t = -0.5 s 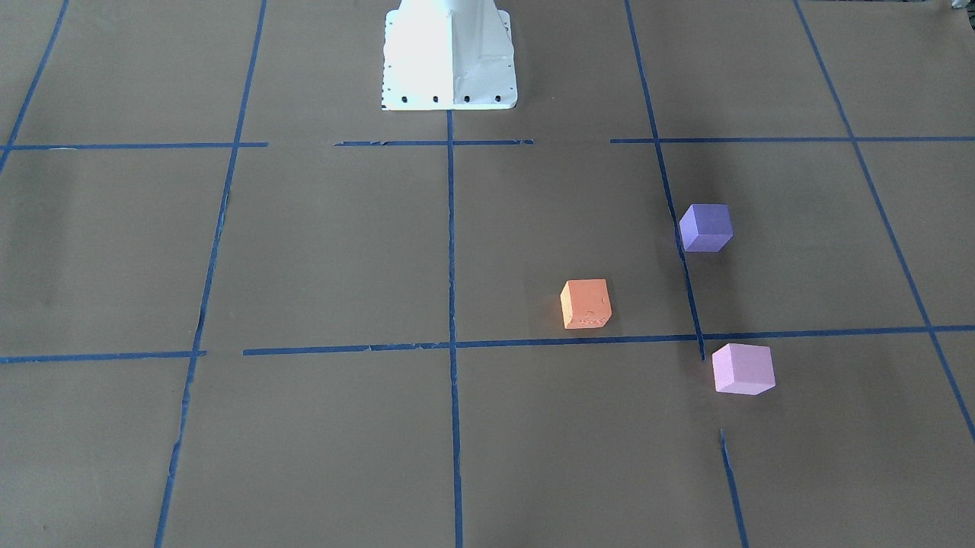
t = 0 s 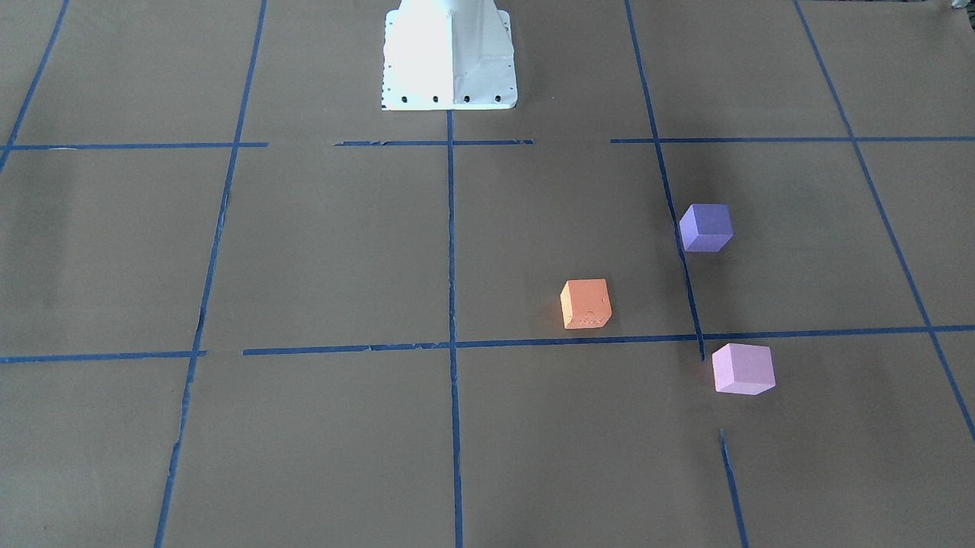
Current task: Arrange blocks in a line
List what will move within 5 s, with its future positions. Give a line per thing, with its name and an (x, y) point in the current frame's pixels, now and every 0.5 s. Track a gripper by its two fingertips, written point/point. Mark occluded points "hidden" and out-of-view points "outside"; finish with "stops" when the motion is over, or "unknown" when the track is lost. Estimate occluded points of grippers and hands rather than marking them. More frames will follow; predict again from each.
orange block: (587, 303) (587, 303) (587, 303) (587, 303) (587, 303) (589, 303) (637, 302) (685, 301) (731, 300) stops
robot's left gripper: outside (901, 270)/(843, 252) (693, 281)/(636, 274) (627, 298)/(572, 300) (613, 301)/(560, 305) (604, 304)/(562, 307) (639, 306)/(607, 307) (735, 304)/(703, 303) (746, 302)/(709, 301) (789, 301)/(735, 301) (942, 294)/(878, 288)

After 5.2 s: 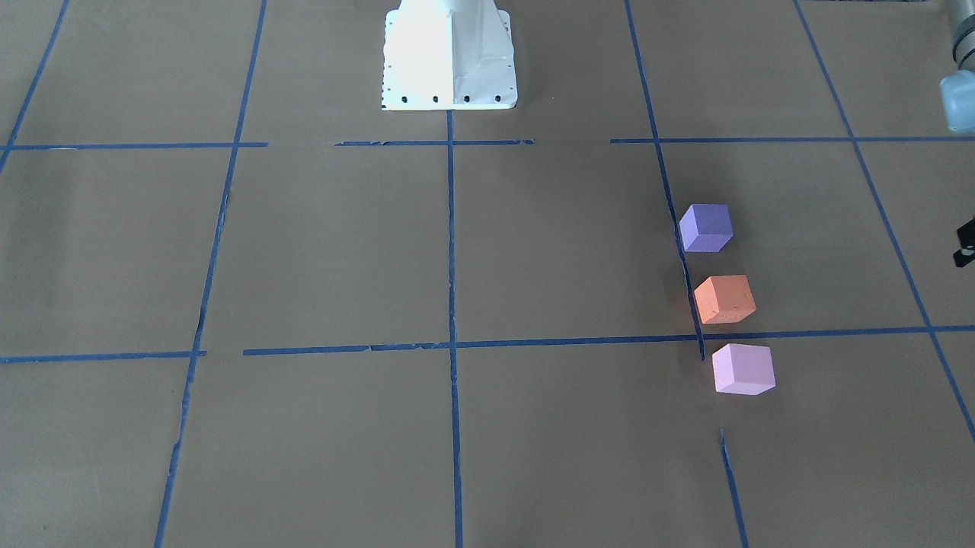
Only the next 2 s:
robot's left gripper: outside/(954, 265) outside stops

